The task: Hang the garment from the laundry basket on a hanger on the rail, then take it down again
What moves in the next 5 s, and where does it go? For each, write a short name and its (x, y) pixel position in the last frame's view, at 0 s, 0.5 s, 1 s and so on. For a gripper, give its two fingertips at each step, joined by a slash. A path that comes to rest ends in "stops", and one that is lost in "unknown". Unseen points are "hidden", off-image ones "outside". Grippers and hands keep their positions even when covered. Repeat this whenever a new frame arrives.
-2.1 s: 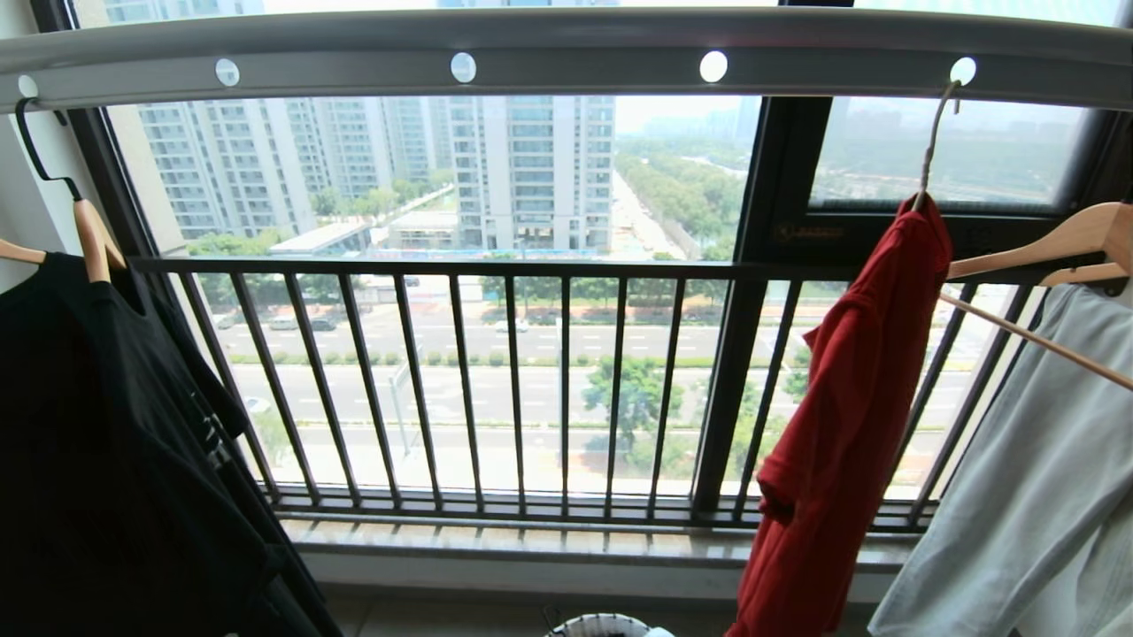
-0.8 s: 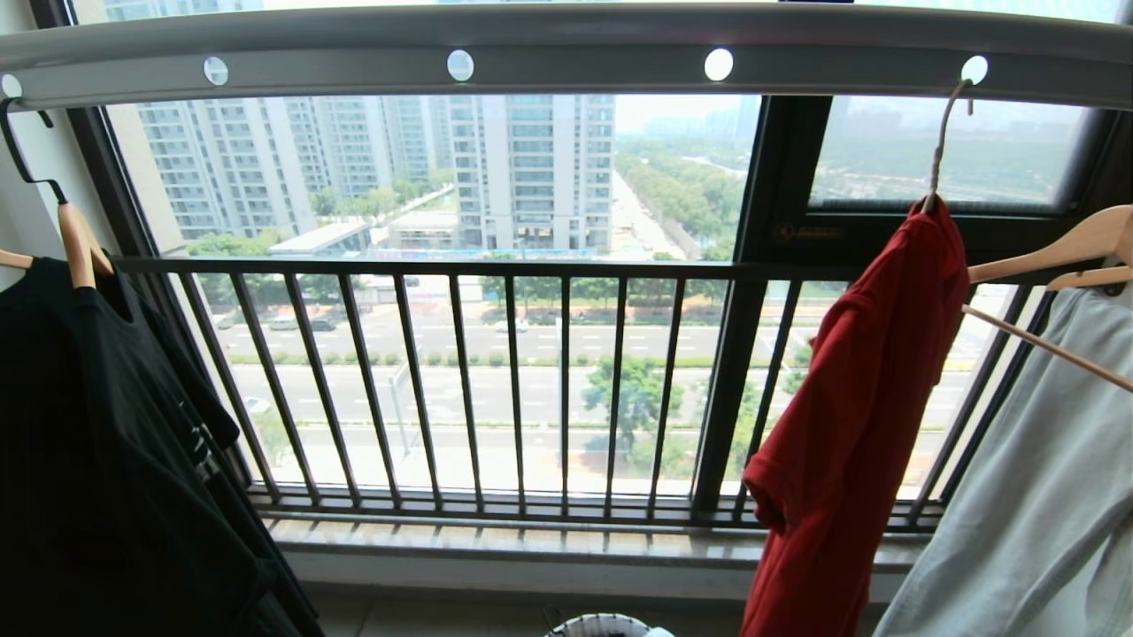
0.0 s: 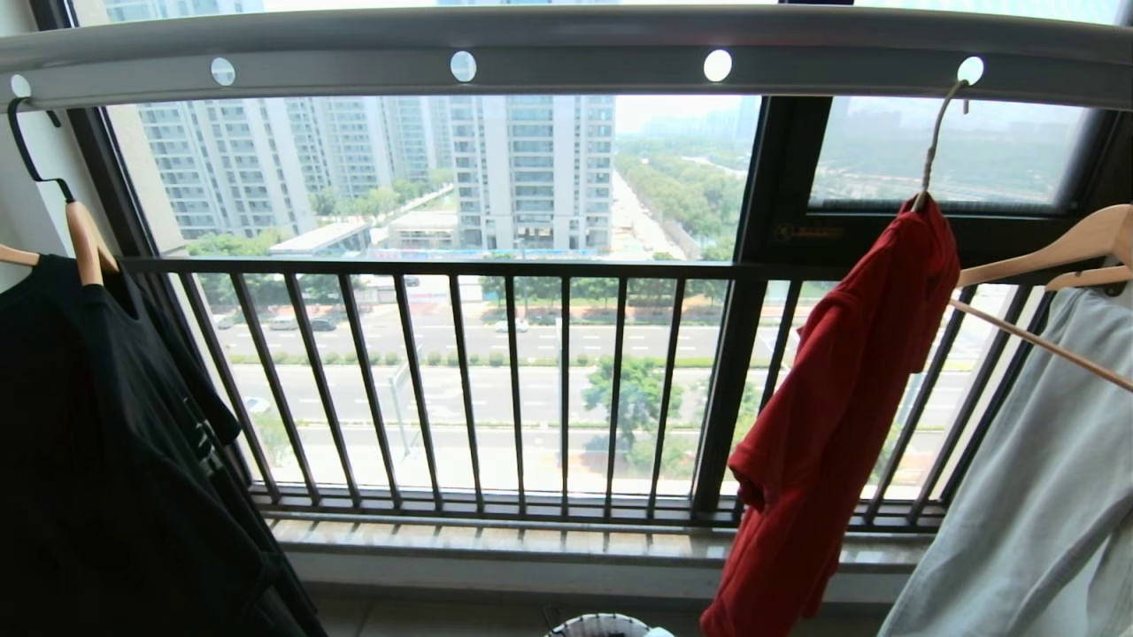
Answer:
robot's right gripper: outside outside outside outside outside outside outside outside outside (1011, 287)/(1052, 292) (872, 239)/(979, 243)

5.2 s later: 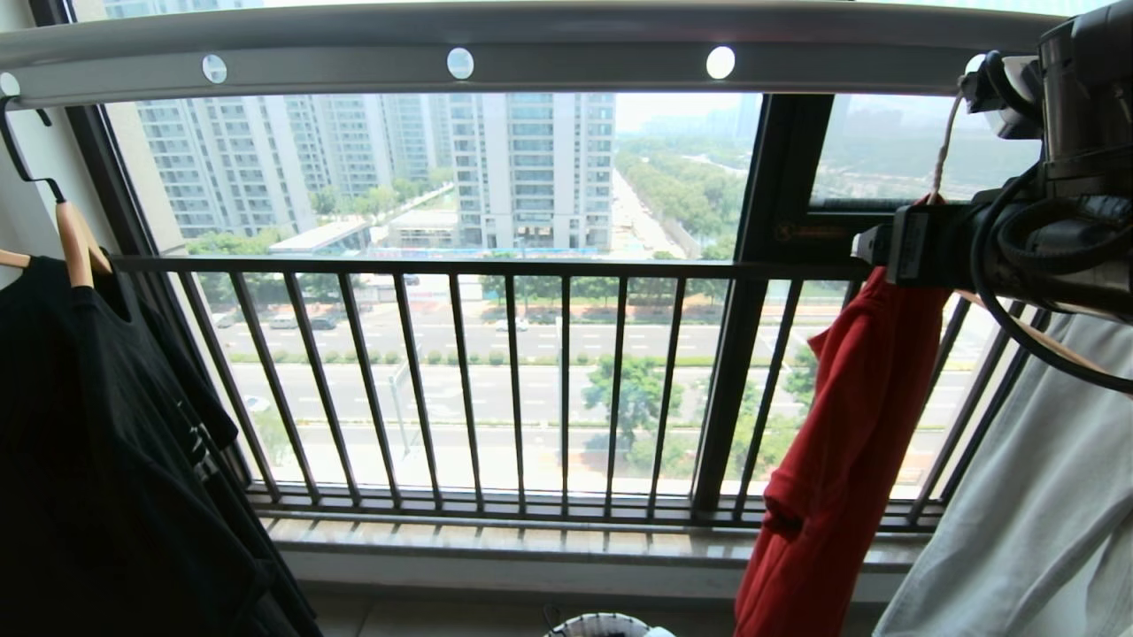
red T-shirt: (844, 437) (838, 434) (864, 430) (892, 427) (911, 423) (905, 414) (897, 407) (908, 407) (920, 404) (927, 401) (936, 396)
thin wire hanger: (926, 223) (923, 221) (923, 223) (925, 227) (927, 230) (931, 231) (946, 230) (963, 223) (978, 216) (995, 206) (1016, 193)
robot's right gripper: (859, 245)/(976, 246) (867, 260)/(995, 260) (885, 233)/(1016, 232) (887, 158)/(1003, 156) (871, 160)/(974, 159) (890, 155)/(944, 155) (915, 151)/(930, 150) (926, 144)/(942, 144) (938, 135)/(955, 135) (957, 126)/(974, 126) (976, 108)/(994, 108)

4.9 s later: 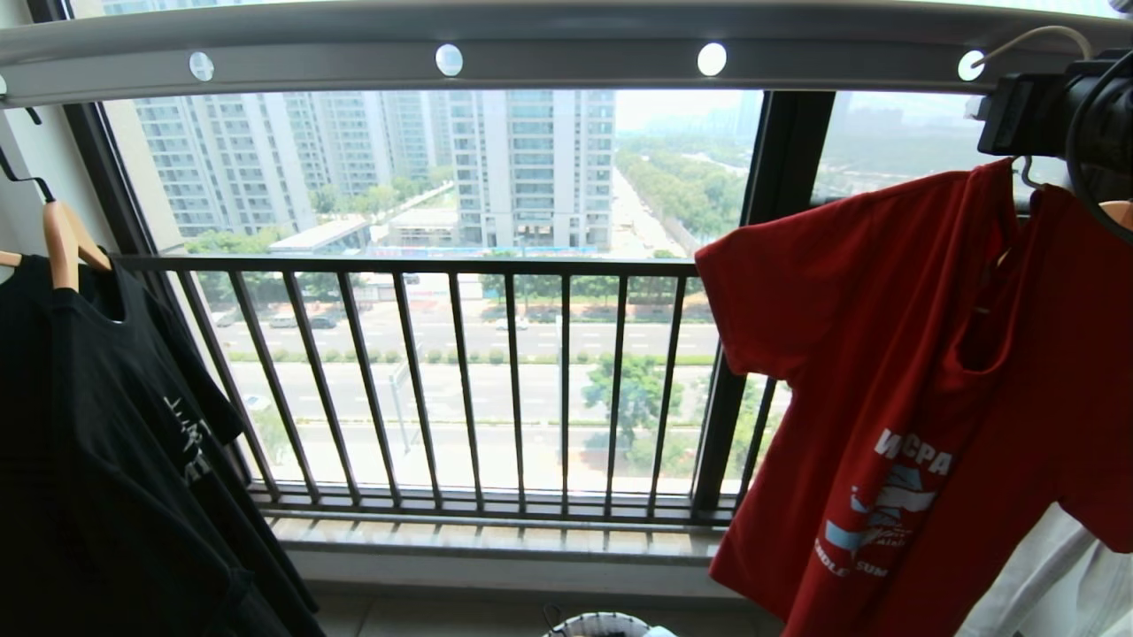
red T-shirt: (935, 396) (948, 394) (960, 386) (959, 403) (948, 418) (928, 431) (908, 444) (876, 454) (830, 459) (811, 467) (804, 474)
thin wire hanger: (1013, 195) (1036, 185) (1071, 166) (1061, 190) (1038, 214) (999, 245) (961, 276) (913, 298) (855, 310) (832, 321) (823, 328)
robot's right gripper: (974, 110)/(992, 110) (1005, 90)/(1023, 90) (1035, 67)/(1055, 67) (1020, 93)/(1039, 93) (998, 134)/(1016, 134) (984, 156)/(1002, 156) (944, 194)/(961, 194) (879, 226)/(893, 228) (824, 225)/(837, 226) (804, 232)/(816, 234) (788, 243)/(801, 244)

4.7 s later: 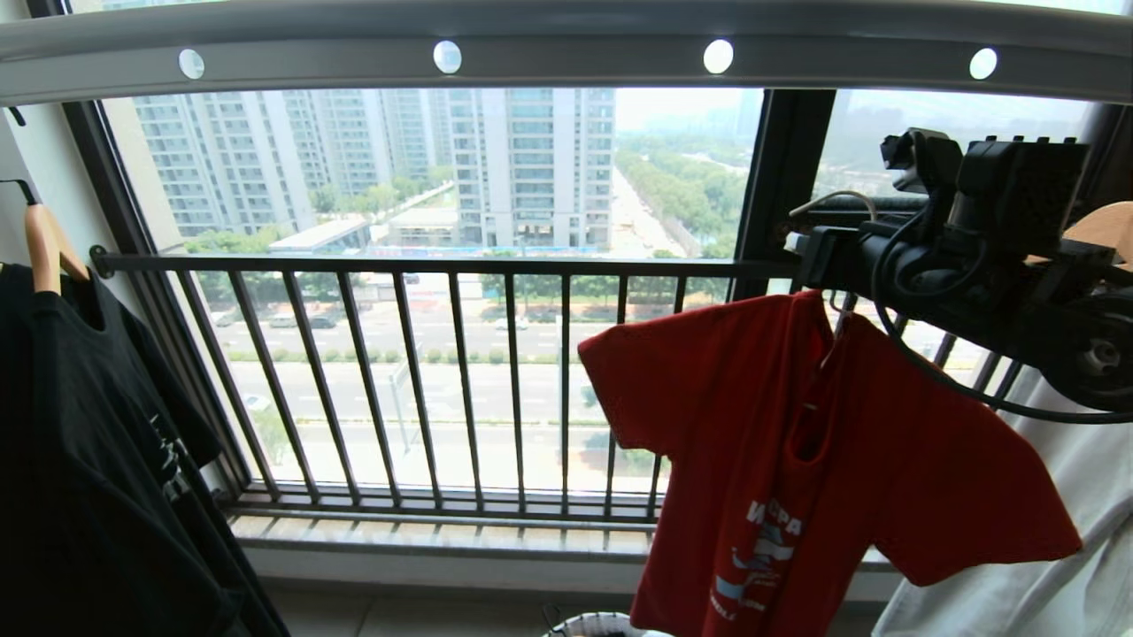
red T-shirt: (807, 471) (801, 477) (797, 481) (771, 484) (742, 489) (718, 498) (716, 508) (708, 508) stops
thin wire hanger: (827, 326) (819, 330) (812, 335) (791, 343) (761, 357) (729, 375) (720, 380) stops
robot's left gripper: outside outside (68, 540)/(71, 542) (392, 395)/(394, 397) (568, 414)/(570, 415) (597, 429)/(639, 446) (594, 413)/(673, 437) (586, 402)/(674, 428) (560, 378)/(649, 400) (555, 368)/(645, 389) (587, 375)/(611, 381)
robot's right gripper: (795, 238)/(807, 239) (787, 244)/(799, 245) (778, 249)/(790, 249) (770, 249)/(782, 250) (722, 264)/(734, 266) (694, 287)/(706, 288) (676, 292)/(688, 294) (675, 287)/(687, 288) stops

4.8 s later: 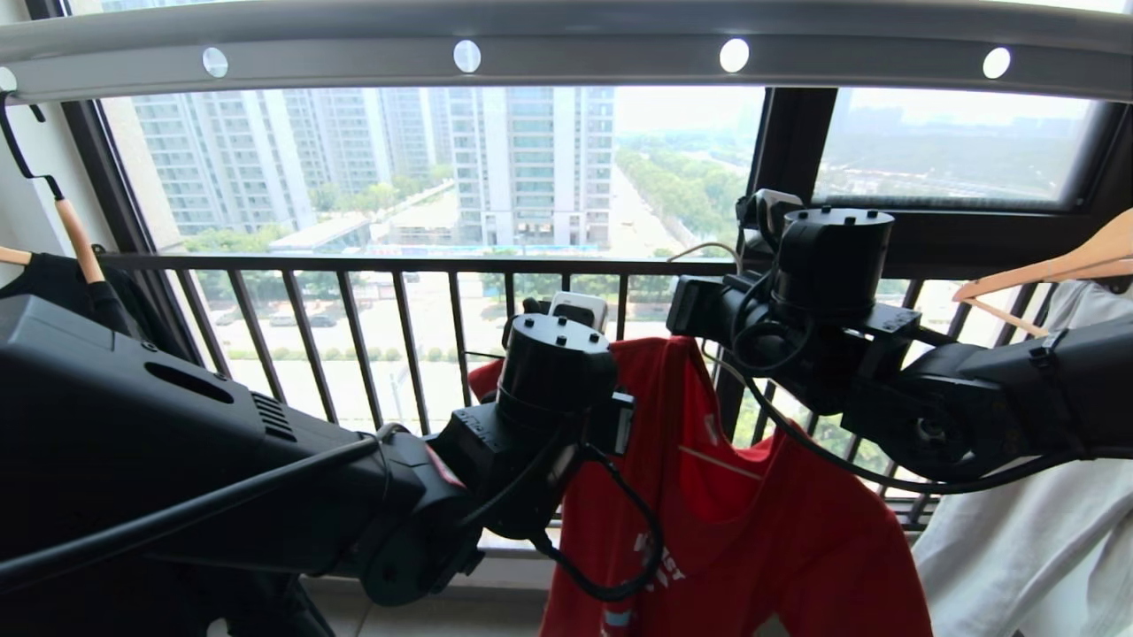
red T-shirt: (701, 506) (701, 506) (700, 508) (698, 507) (696, 507) (694, 505) (692, 502) (691, 498) (672, 487) (649, 473) (626, 460)
thin wire hanger: (717, 375) (717, 375) (717, 378) (715, 377) (712, 376) (709, 374) (706, 371) (703, 367) (696, 360) (688, 353) (679, 346)
robot's left gripper: (572, 373)/(624, 385) (620, 384)/(623, 385) (607, 387)/(654, 399) (595, 386)/(677, 402) (587, 400)/(677, 419) (560, 386)/(648, 405) (555, 378)/(630, 392) (588, 382)/(593, 383) (580, 365)/(585, 366) (516, 309)/(520, 309) (495, 286)/(499, 286)

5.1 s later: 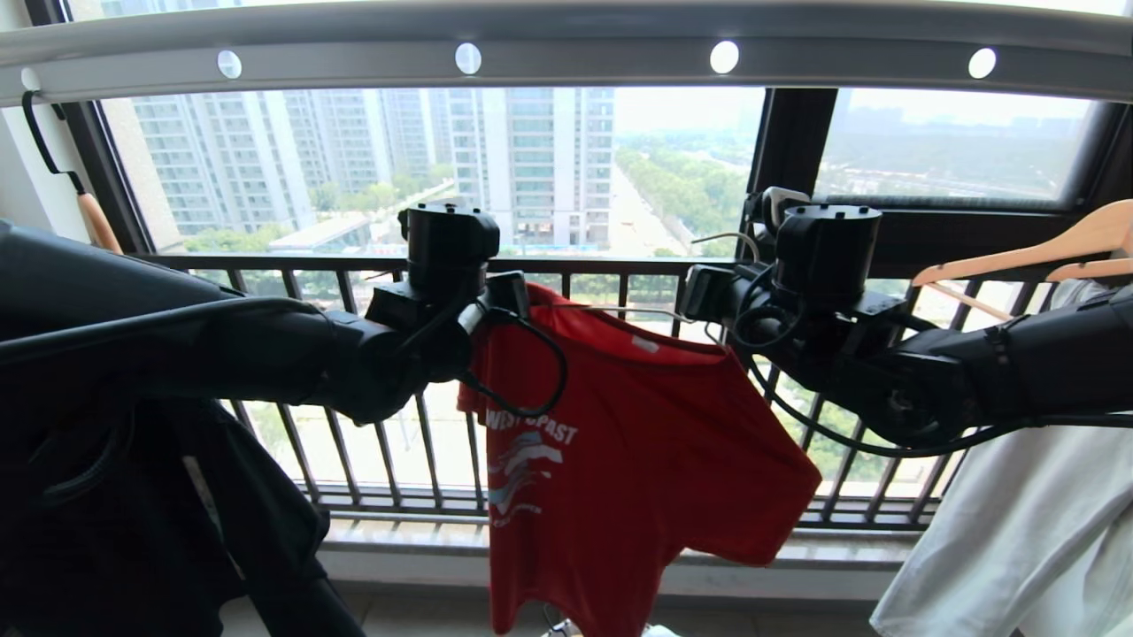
thin wire hanger: (678, 345) (676, 344) (674, 343) (673, 349) (673, 350) (662, 358) (651, 365) stops
robot's left gripper: (494, 284)/(498, 283) (505, 292)/(508, 291) (489, 272)/(491, 271) (486, 299)/(488, 297) (489, 317)/(491, 316) (495, 324)/(497, 323) (481, 291)/(483, 289) (485, 300)/(487, 298) (487, 317)/(490, 316) (484, 309)/(486, 308) (483, 299)/(485, 298)
robot's right gripper: (699, 271)/(711, 273) (702, 271)/(713, 272) (702, 271)/(713, 273) (697, 276)/(708, 278) (695, 277)/(706, 279) (690, 279)/(701, 280) (682, 288)/(693, 290) (671, 291)/(683, 292) (684, 271)/(695, 272) (686, 273)/(697, 274) (664, 294)/(675, 295)

